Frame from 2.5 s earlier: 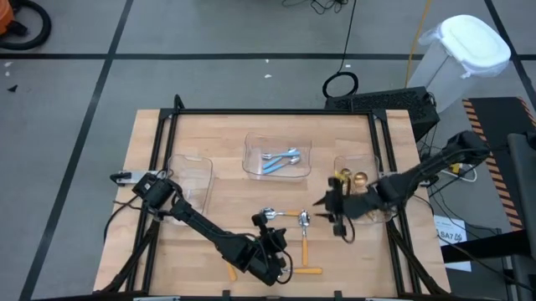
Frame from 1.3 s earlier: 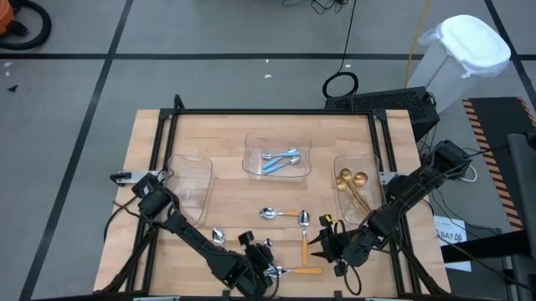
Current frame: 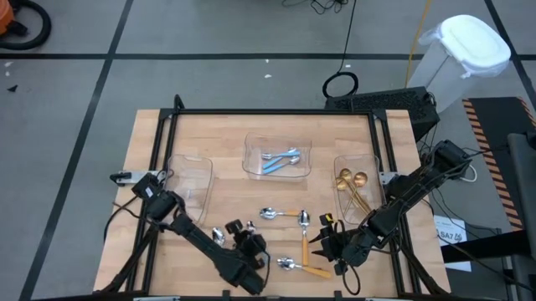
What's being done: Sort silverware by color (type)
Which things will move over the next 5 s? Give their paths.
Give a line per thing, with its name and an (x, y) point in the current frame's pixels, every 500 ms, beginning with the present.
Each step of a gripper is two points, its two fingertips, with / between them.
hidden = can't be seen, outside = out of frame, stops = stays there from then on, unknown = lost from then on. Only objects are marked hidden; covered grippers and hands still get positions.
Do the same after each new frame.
blue-handled spoon: (256, 241) (258, 240) (259, 240) (260, 239) hidden hidden hidden hidden hidden (294, 228) (294, 227)
robot's left gripper: (252, 230)/(255, 234) (258, 245)/(257, 250) (265, 247)/(263, 253) (266, 243)/(261, 251) (261, 242)/(258, 247) (262, 243)/(262, 244) (273, 241)/(272, 242) (285, 230)/(285, 232) (293, 228)/(293, 229) stops
robot's right gripper: (311, 253)/(309, 244) (311, 253)/(309, 244) (311, 253)/(309, 244) (311, 253)/(309, 244) (313, 254)/(310, 245) (313, 253)/(310, 244) (310, 252)/(307, 243) (303, 242)/(302, 233) (300, 234)/(300, 225) stops

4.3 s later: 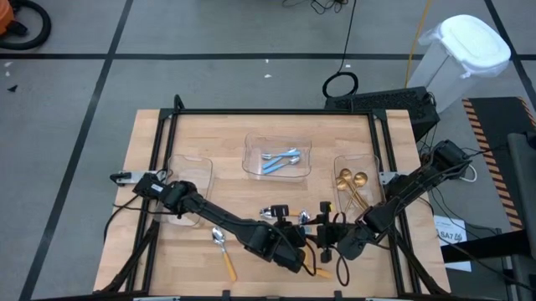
blue-handled spoon: (294, 228) (294, 228) (294, 224) (293, 202) (292, 176) (292, 166) (286, 158) (280, 155) (282, 160) (286, 164) (286, 164)
robot's left gripper: (294, 226)/(294, 228) (294, 226)/(294, 227) (294, 220)/(295, 227) (271, 209)/(275, 220) (300, 237)/(301, 246) (301, 227)/(302, 233) (261, 205)/(262, 211) (256, 198)/(258, 204) (256, 198)/(258, 204) (256, 199)/(257, 204) (255, 209)/(257, 215)
robot's right gripper: (300, 234)/(300, 225) (298, 231)/(298, 228) (298, 229)/(298, 225) (301, 207)/(301, 203) (299, 178)/(299, 174) (299, 168)/(299, 164) (290, 156)/(290, 153) (285, 150)/(286, 147) (284, 150)/(285, 144) (293, 177)/(293, 170) (309, 220)/(308, 213)

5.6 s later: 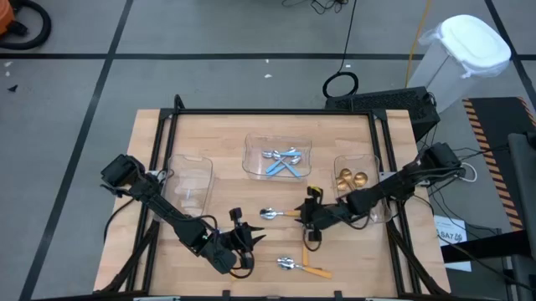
orange-handled spoon: (282, 213) (282, 213) (281, 214) (280, 215) (280, 216) (279, 217) (277, 215) (276, 213) (276, 218) (276, 223) (274, 229)
orange-handled spoon: (304, 237) (304, 237) (305, 240) (307, 243) (309, 245) stops
orange-handled spoon: (303, 268) (303, 268) (302, 268) (301, 271) (299, 275) stops
robot's left gripper: (265, 229)/(266, 235) (263, 226)/(264, 231) (263, 224)/(265, 230) (261, 213)/(264, 219) (264, 213)/(267, 219) (271, 224)/(275, 233) (273, 208)/(280, 224) (283, 205)/(289, 221) (288, 207)/(291, 218) (287, 216)/(288, 220) (278, 233)/(278, 237)
robot's right gripper: (294, 219)/(294, 210) (286, 217)/(286, 208) (286, 215)/(286, 213) (282, 208)/(283, 206) (282, 204)/(282, 201) (280, 221)/(280, 218) (277, 215)/(278, 211) (276, 212)/(277, 208) (276, 214)/(276, 211) (276, 218)/(276, 213) (285, 237)/(284, 227)

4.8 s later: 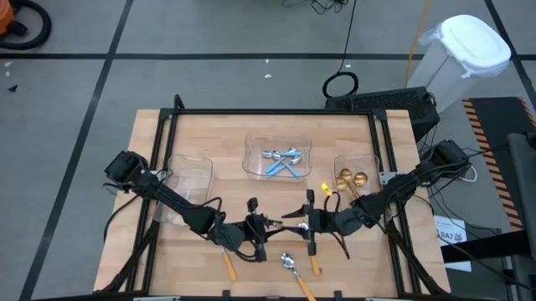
orange-handled spoon: (276, 226) (272, 233) (268, 241) (268, 242) (271, 233) (276, 214) (276, 211) (260, 202) (241, 191) (221, 180) (202, 176)
robot's left gripper: (283, 224)/(284, 228) (273, 245)/(273, 249) (272, 247)/(271, 251) (272, 247)/(272, 251) (274, 233)/(275, 247) (267, 213)/(274, 227) (269, 207)/(275, 217) (273, 210)/(274, 212) (250, 205)/(250, 206) (213, 196)/(214, 197) (187, 198)/(188, 198)
robot's right gripper: (280, 226)/(281, 217) (281, 239)/(279, 228) (272, 249)/(267, 237) (269, 248)/(268, 245) (269, 237)/(268, 235) (272, 213)/(272, 211) (272, 211)/(272, 209) (272, 211)/(272, 209) (287, 225)/(288, 212) (307, 233)/(306, 221) (308, 231)/(307, 220)

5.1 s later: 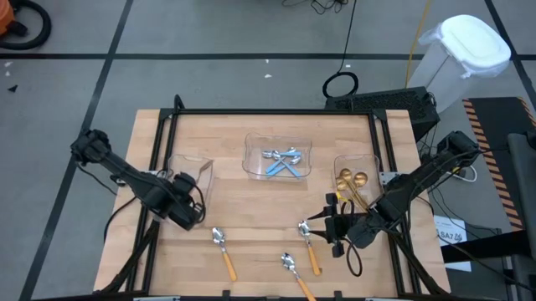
orange-handled spoon: (198, 176) (191, 187) (188, 194) stops
orange-handled spoon: (310, 247) (310, 247) (310, 247) (310, 247) (310, 247) (310, 247) (310, 244) (309, 240) (306, 234) (305, 227) (307, 221)
robot's left gripper: (185, 198)/(186, 199) (177, 205)/(180, 207) (178, 204)/(181, 205) (207, 200)/(209, 202) (230, 205)/(232, 208) (252, 223)/(254, 226) (266, 236)/(267, 240) (264, 245)/(265, 249) (262, 249)/(264, 253) (266, 240)/(267, 244) (274, 231)/(276, 235)
robot's right gripper: (308, 231)/(307, 220) (308, 231)/(307, 220) (308, 231)/(307, 220) (310, 229)/(311, 219) (307, 247)/(308, 237) (307, 246)/(311, 237) (307, 248)/(311, 239) (307, 243)/(308, 241) (301, 231)/(302, 229) (309, 225)/(309, 223) (303, 221)/(304, 219)

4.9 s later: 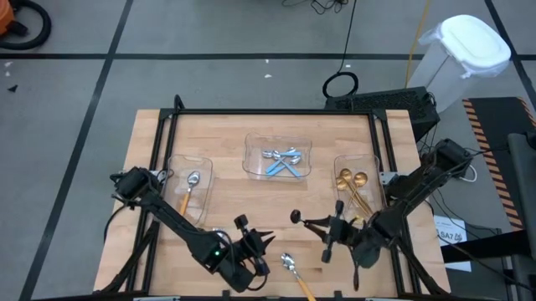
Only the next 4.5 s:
orange-handled spoon: (307, 222) (306, 218) (304, 219) (303, 219) (301, 220) (300, 227) (299, 237) (301, 233) (303, 224) (307, 218)
robot's left gripper: (273, 232)/(275, 236) (279, 232)/(283, 240) (297, 225)/(303, 239) (305, 222)/(311, 236) (309, 217)/(315, 228) (308, 227)/(309, 228) (303, 241)/(304, 243) (305, 239)/(305, 241) (294, 224)/(300, 237) (290, 214)/(300, 228)
robot's right gripper: (305, 223)/(305, 221) (302, 218)/(302, 216) (301, 220)/(301, 218) (299, 218)/(300, 216) (296, 220)/(296, 218) (297, 224)/(297, 221) (298, 241)/(298, 234) (294, 238)/(293, 234) (297, 223)/(297, 221) (297, 218)/(298, 216)

